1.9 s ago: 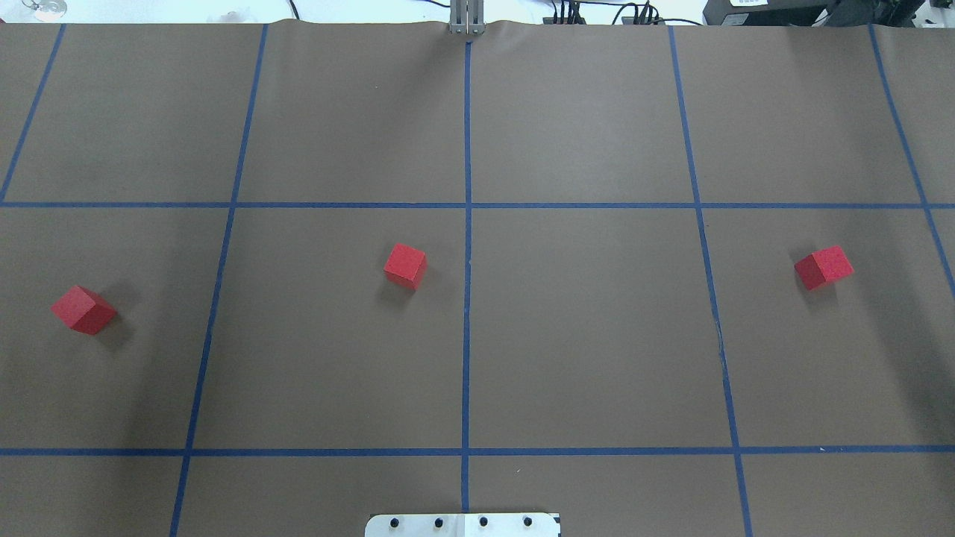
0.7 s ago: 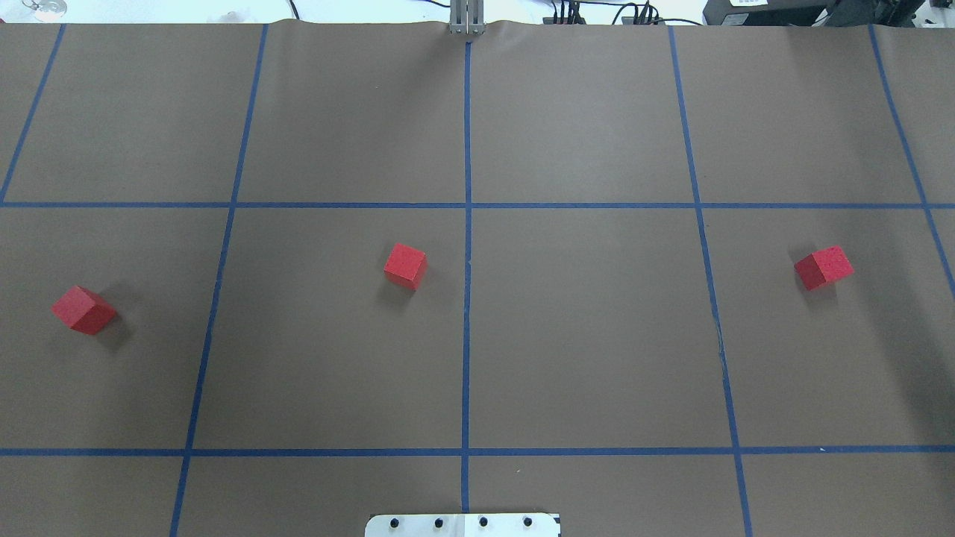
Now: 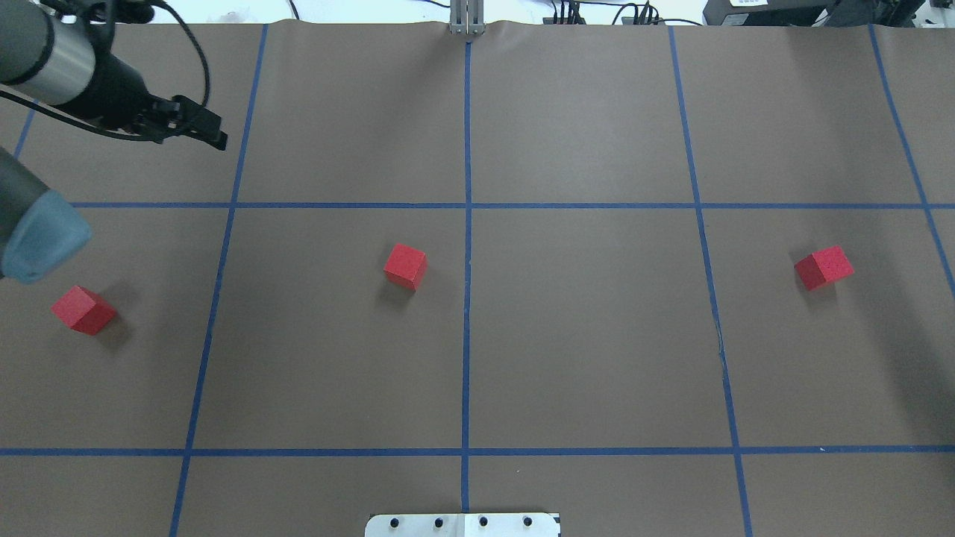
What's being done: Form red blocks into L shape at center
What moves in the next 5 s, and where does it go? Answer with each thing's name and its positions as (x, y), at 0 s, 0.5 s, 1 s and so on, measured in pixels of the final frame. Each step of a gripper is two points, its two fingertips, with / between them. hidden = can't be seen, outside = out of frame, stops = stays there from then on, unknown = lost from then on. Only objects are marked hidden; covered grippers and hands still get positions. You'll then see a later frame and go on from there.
red block: (406, 265) (406, 265) (406, 265) (406, 265) (406, 265) (406, 266) (406, 268) (427, 255) (449, 242) (455, 230) (456, 218)
robot's left gripper: (166, 137)/(223, 144) (311, 203)/(369, 208) (368, 220)/(422, 226) (380, 238)/(433, 245) (382, 254)/(434, 262) (383, 262)/(434, 270) (388, 264)/(430, 270) (400, 260)/(430, 265) (427, 241)/(458, 244) (443, 217)/(475, 217) (441, 214)/(472, 214)

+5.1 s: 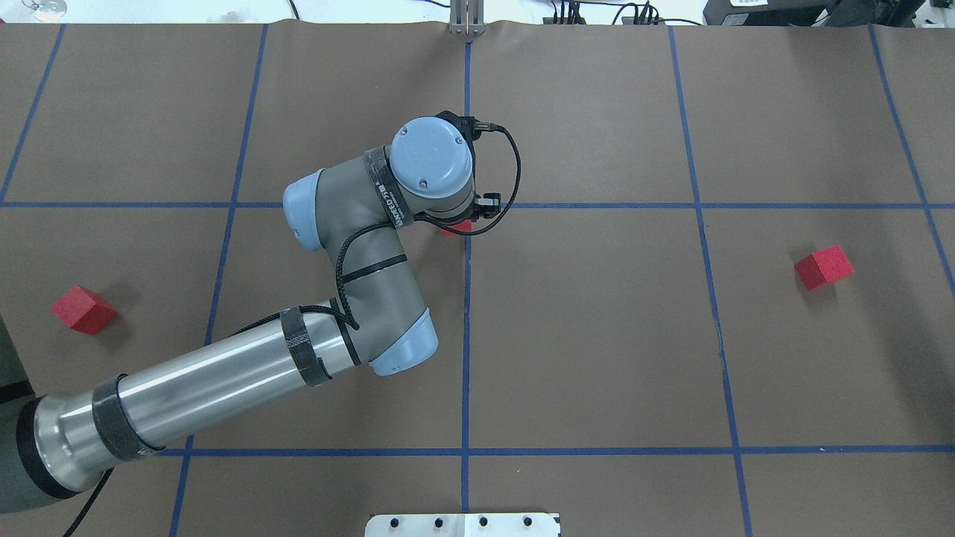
red block: (457, 216) (463, 228) (466, 237) stops
robot's left gripper: (441, 216)/(472, 216) (446, 228)/(477, 228) (449, 235)/(480, 236) (451, 237)/(482, 238) (444, 232)/(497, 233) (387, 191)/(443, 189) (252, 176)/(310, 177) (207, 179)/(266, 180) stops
robot's right gripper: outside outside outside outside outside outside (863, 216)/(911, 198) (818, 249)/(864, 232) (809, 273)/(853, 255) (810, 279)/(853, 262) (809, 284)/(850, 268)

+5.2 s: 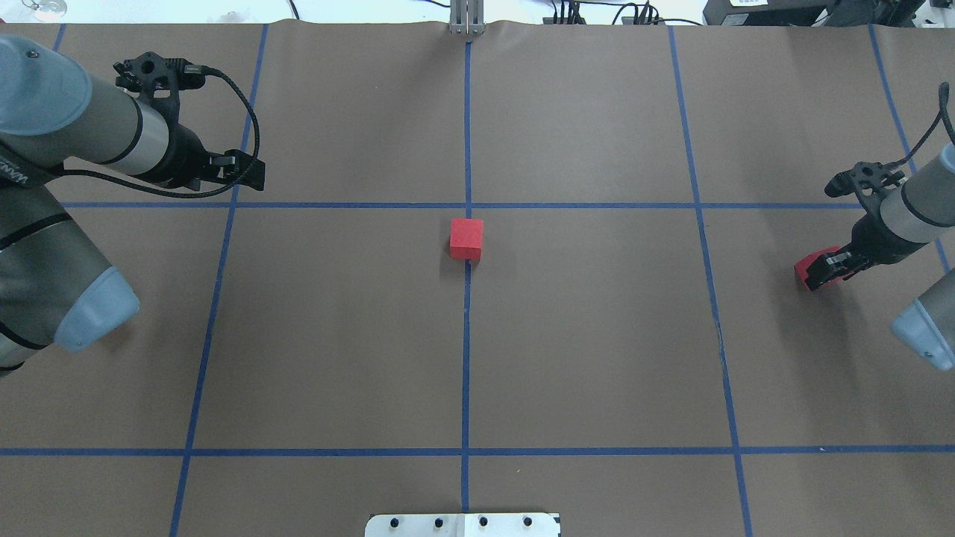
red block: (821, 268) (801, 251) (709, 197) (558, 222) (468, 261) (447, 271) (452, 267) (460, 266) (467, 265) stops
robot's left gripper: (202, 184)/(260, 184) (201, 185)/(259, 185) (153, 174)/(209, 176) (69, 180)/(130, 185) (36, 191)/(97, 196) stops
robot's right gripper: (809, 284)/(844, 272) (800, 271)/(828, 264) (698, 211)/(729, 205) (534, 235)/(569, 230) (445, 281)/(481, 278) (423, 286)/(457, 287) (440, 280)/(472, 280) (447, 279)/(478, 279) (453, 280)/(485, 281) (457, 276)/(488, 277) (458, 273)/(489, 273)

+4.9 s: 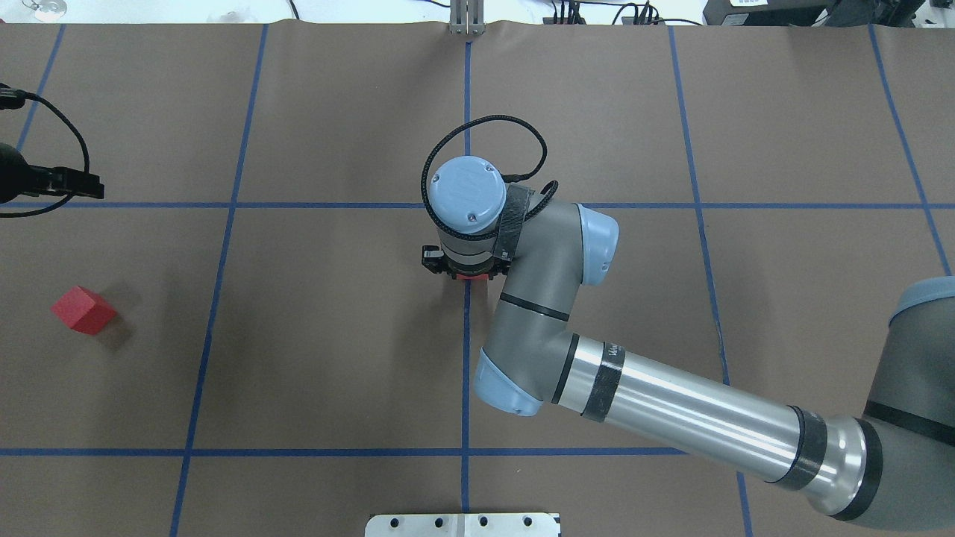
robot's left gripper: (40, 189)/(100, 192) (40, 189)/(100, 192) (39, 191)/(100, 192) (16, 218)/(76, 212) (21, 258)/(78, 254) (27, 271)/(81, 281) (35, 271)/(84, 293) (51, 285)/(96, 311) (50, 294)/(95, 319) (54, 303)/(98, 328) (66, 311)/(96, 329)
robot's right gripper: (458, 273)/(489, 274) (445, 270)/(498, 271) (440, 260)/(494, 261) (467, 223)/(525, 227) (501, 180)/(560, 188) (527, 171)/(586, 177) (538, 172)/(596, 177) stops

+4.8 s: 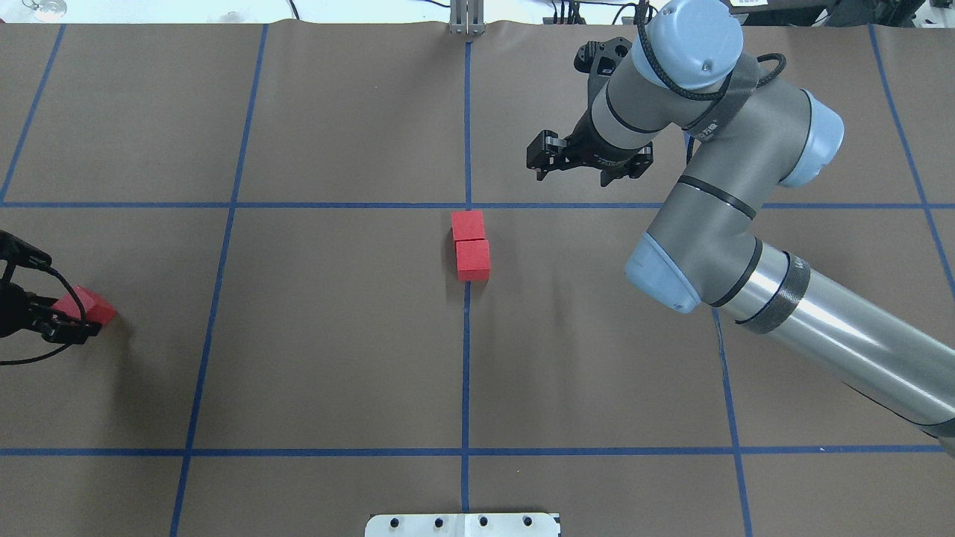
red block: (85, 310) (96, 313) (126, 298) (171, 251) (208, 219) (234, 209) (260, 200) (288, 197) (313, 190) hidden hidden
robot's left gripper: (57, 306)/(97, 329) (77, 320)/(101, 335) (112, 298)/(135, 312) (161, 248)/(186, 260) (193, 219)/(225, 222) (228, 213)/(262, 206) (250, 215)/(278, 194) (288, 214)/(306, 186) (323, 211)/(333, 182) (352, 207)/(355, 178) (393, 230)/(391, 201)
robot's right gripper: (541, 175)/(599, 180) (541, 173)/(600, 179) (546, 168)/(605, 173) (561, 161)/(619, 165) (573, 155)/(631, 159) (578, 156)/(635, 160) (583, 157)/(640, 160) (598, 157)/(655, 154) (634, 170)/(687, 160) (649, 181)/(699, 168) (657, 177)/(706, 164)

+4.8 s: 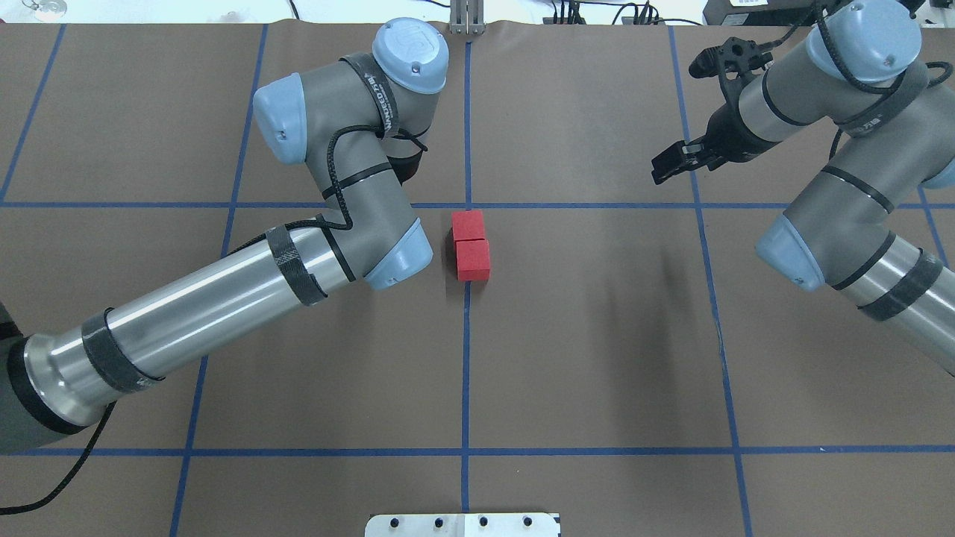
robot's left gripper: (380, 218)/(379, 189) (405, 240)/(404, 211) (416, 237)/(414, 209) (429, 235)/(425, 207) (436, 242)/(432, 214) (442, 249)/(439, 221) stops

